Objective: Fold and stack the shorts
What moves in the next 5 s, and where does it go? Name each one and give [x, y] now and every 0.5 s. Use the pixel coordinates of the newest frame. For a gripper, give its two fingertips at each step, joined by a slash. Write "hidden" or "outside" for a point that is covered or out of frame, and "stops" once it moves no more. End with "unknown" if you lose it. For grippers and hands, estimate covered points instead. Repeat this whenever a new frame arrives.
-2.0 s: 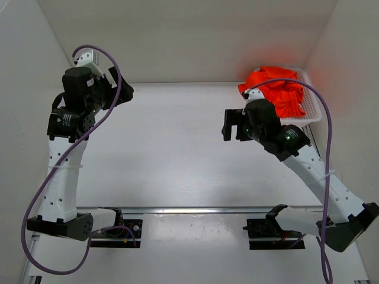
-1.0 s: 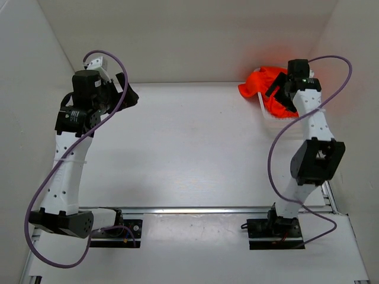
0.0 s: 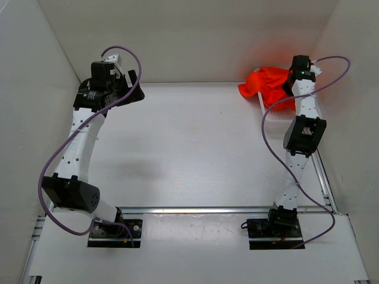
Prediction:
orange shorts: [274, 88] [248, 105] [190, 168] [193, 170] [192, 162] [179, 89] [183, 106] [189, 130] [189, 129] [188, 127] [185, 112]
robot's left gripper: [124, 100]/[143, 95] [102, 102]/[120, 91] [111, 115]/[128, 105] [147, 161]/[164, 155] [166, 169]/[166, 169] [150, 83]/[150, 83] [150, 144]/[159, 140] [153, 129]/[168, 124] [149, 121]/[163, 114] [151, 114]/[151, 114] [137, 96]/[137, 96]
robot's right gripper: [288, 92]/[288, 92] [236, 42]/[236, 42] [216, 144]/[231, 146] [217, 133]/[234, 136] [216, 148]/[216, 148] [220, 74]/[220, 74] [244, 152]/[255, 154] [215, 135]/[230, 139] [206, 138]/[218, 147] [215, 136]/[216, 136] [221, 94]/[221, 94]

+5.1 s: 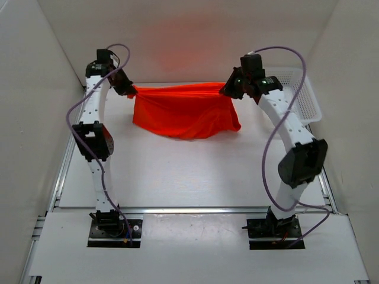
orange shorts: [185, 110] [194, 136] [196, 147] [196, 147] [195, 135] [187, 103] [195, 155] [195, 155] [195, 155] [194, 155] [185, 153]
robot's left gripper: [136, 92]/[136, 92] [132, 149]/[145, 139] [138, 169]/[147, 162] [151, 178]/[155, 175] [145, 146]/[145, 146] [124, 105]/[124, 105] [116, 163]/[128, 151] [148, 125]/[158, 121] [169, 119]/[176, 117] [161, 125]/[161, 125] [139, 133]/[149, 129]
robot's right gripper: [222, 92]/[222, 92] [241, 159]/[255, 164] [240, 178]/[254, 189] [244, 177]/[254, 186] [245, 156]/[245, 156] [246, 110]/[246, 110] [240, 172]/[256, 180] [251, 150]/[258, 155] [249, 145]/[256, 150] [248, 146]/[256, 151] [243, 140]/[253, 146]

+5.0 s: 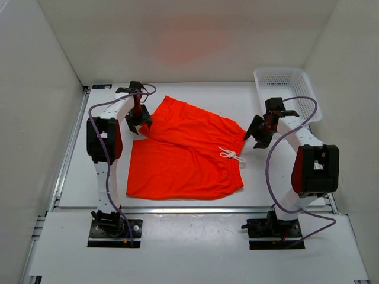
orange shorts: [185, 153] [184, 153] [182, 149] [180, 146] [180, 146] [180, 146] [180, 144] [179, 140] [179, 140] [180, 140] [183, 141]
robot's left gripper: [139, 133]/[149, 129] [154, 126]/[164, 123] [143, 121]/[153, 116] [133, 104]/[144, 97] [129, 174]/[131, 172] [129, 176]/[136, 170] [134, 159]/[140, 155] [135, 144]/[142, 140] [118, 170]/[126, 164] [130, 186]/[138, 179] [135, 179]/[135, 179]
robot's right gripper: [243, 140]/[253, 146] [231, 138]/[238, 141] [220, 124]/[230, 127] [214, 102]/[228, 107] [239, 163]/[240, 164] [233, 169]/[241, 173] [233, 167]/[238, 170] [231, 165]/[232, 166] [230, 165]/[231, 165] [230, 165]/[231, 165] [234, 168]/[235, 168]

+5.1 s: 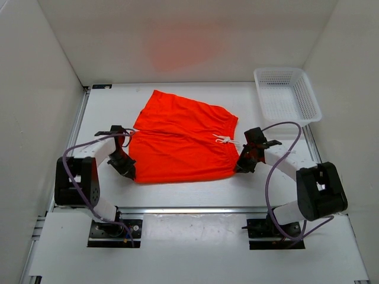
orange shorts: [184, 141] [187, 135] [184, 125] [186, 122] [191, 120] [194, 120] [197, 121] [198, 121] [198, 121] [193, 117] [188, 126]
robot's left gripper: [134, 178]/[134, 178] [129, 153]/[129, 153] [135, 101]/[135, 101] [148, 92]/[148, 92] [162, 85]/[162, 85] [161, 83]/[167, 78] [137, 94]/[150, 84] [142, 136]/[156, 127] [153, 123]/[153, 123] [152, 121]/[152, 121] [134, 118]/[134, 118]
robot's right gripper: [235, 170]/[236, 170] [242, 173]/[243, 173] [239, 143]/[240, 144] [240, 130]/[241, 130] [243, 131]/[244, 131] [243, 124]/[254, 133] [247, 118]/[254, 125] [235, 135]/[249, 146] [233, 135]/[246, 146] [234, 137]/[234, 137] [237, 128]/[237, 128]

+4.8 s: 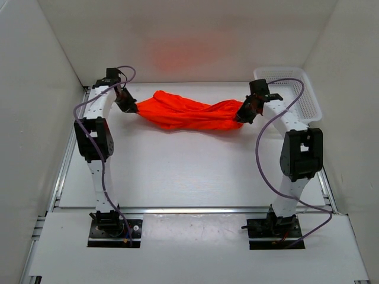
orange shorts: [188, 113] [188, 151] [187, 155] [187, 156] [189, 155] [190, 154] [190, 154] [190, 154] stops
robot's left gripper: [138, 112]/[138, 112] [126, 159]/[139, 150] [137, 136]/[148, 130] [145, 138]/[160, 134] [148, 131]/[148, 131] [140, 140]/[152, 135] [150, 141]/[150, 141] [149, 126]/[149, 126] [142, 121]/[158, 114] [148, 133]/[153, 131] [141, 133]/[155, 127]
robot's right gripper: [235, 120]/[235, 120] [236, 163]/[246, 169] [236, 149]/[246, 153] [223, 141]/[238, 146] [231, 143]/[231, 143] [234, 141]/[234, 141] [234, 141]/[234, 141] [234, 141]/[234, 141] [233, 129]/[243, 134] [239, 136]/[239, 136] [234, 121]/[246, 126]

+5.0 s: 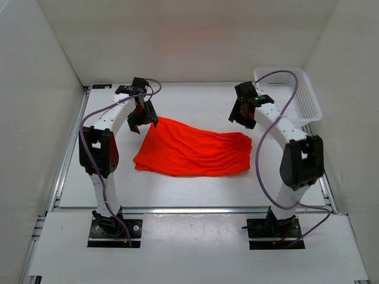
orange shorts: [189, 151] [189, 151] [190, 151] [190, 149] [188, 146] [184, 144] [177, 147] [168, 150] [158, 152] stops
robot's left gripper: [141, 133]/[155, 127] [136, 137]/[151, 132] [135, 136]/[149, 130] [135, 145]/[147, 138] [137, 147]/[150, 141] [139, 147]/[151, 141] [139, 148]/[151, 141] [139, 148]/[151, 141] [137, 148]/[150, 140] [115, 123]/[128, 115] [141, 143]/[159, 138]
robot's right gripper: [234, 121]/[246, 126] [243, 158]/[259, 170] [238, 157]/[248, 171] [246, 156]/[246, 156] [242, 135]/[243, 136] [193, 127]/[195, 127] [175, 134]/[176, 134] [171, 133]/[172, 133] [147, 153]/[163, 143] [187, 142]/[204, 138] [194, 143]/[211, 142]

